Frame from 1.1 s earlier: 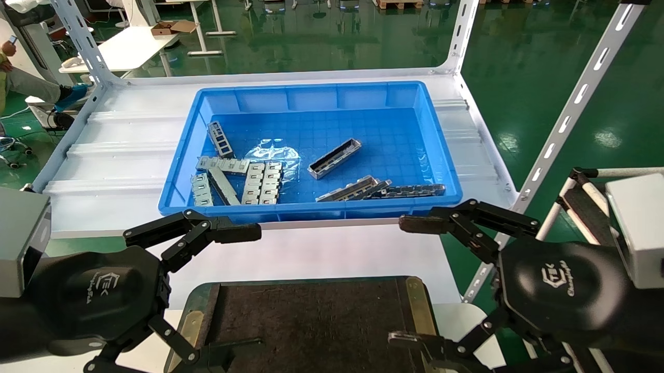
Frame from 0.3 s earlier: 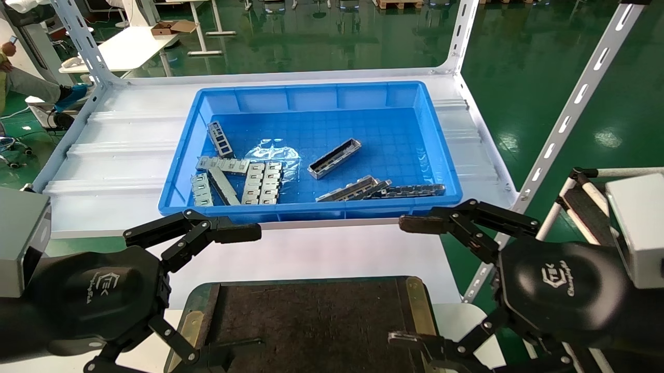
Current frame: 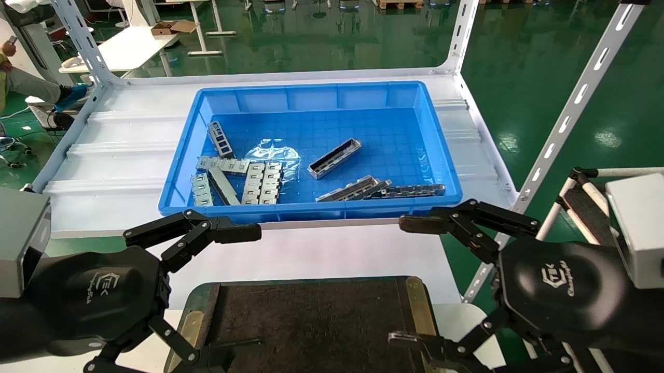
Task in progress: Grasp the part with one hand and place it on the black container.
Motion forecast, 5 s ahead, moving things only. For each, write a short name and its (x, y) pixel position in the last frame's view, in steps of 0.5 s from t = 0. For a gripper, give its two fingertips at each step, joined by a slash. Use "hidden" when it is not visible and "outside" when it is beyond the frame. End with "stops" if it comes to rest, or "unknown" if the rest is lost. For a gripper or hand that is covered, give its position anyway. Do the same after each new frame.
rectangular metal bracket: (335, 159) (335, 159) (335, 159) (335, 159) (335, 159) (335, 158) (336, 158) (336, 158) (339, 135) (343, 108) (371, 147)
robot's left gripper: (248, 332)/(247, 241) (277, 273)/(264, 204) (321, 193)/(298, 146) (347, 146)/(321, 112) (344, 157)/(319, 126) (339, 173)/(314, 145) (332, 178)/(311, 154) (329, 173)/(315, 160) (325, 152)/(318, 145) (335, 130)/(328, 123) (349, 168)/(344, 158)
robot's right gripper: (399, 339)/(399, 221) (399, 339)/(399, 221) (399, 339)/(399, 221) (399, 339)/(399, 221) (399, 339)/(399, 221) (399, 339)/(399, 221) (395, 332)/(395, 225) (383, 310)/(385, 239) (377, 284)/(377, 260) (376, 274)/(376, 269) (376, 274)/(376, 269)

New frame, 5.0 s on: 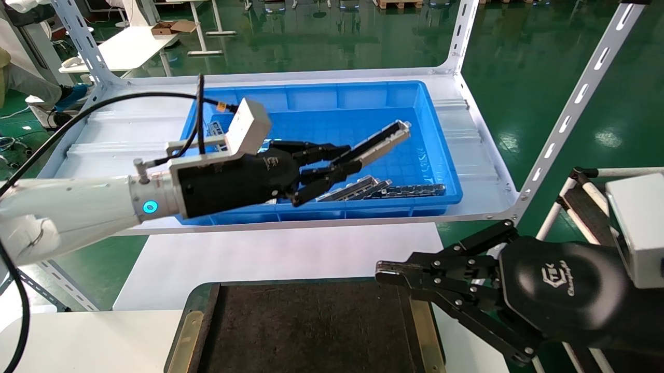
rectangular metal bracket: (371, 147) (367, 247) (339, 324) (333, 316) (328, 308) (325, 309) (325, 311) (327, 314) stops
robot's left gripper: (349, 168)/(344, 158) (340, 268)/(335, 258) (325, 338)/(318, 330) (325, 332)/(317, 328) (323, 324)/(315, 323) (323, 322)/(315, 322) (323, 326)/(315, 326) (329, 328)/(317, 329) (337, 322)/(315, 320) (329, 331)/(299, 317) (303, 341)/(276, 318)
robot's right gripper: (376, 274)/(376, 269) (376, 274)/(376, 269) (376, 274)/(376, 269) (376, 274)/(376, 269) (376, 274)/(376, 269) (376, 274)/(376, 269) (376, 274)/(376, 269) (376, 282)/(377, 262) (382, 306)/(383, 242) (393, 330)/(394, 226) (399, 338)/(399, 221)

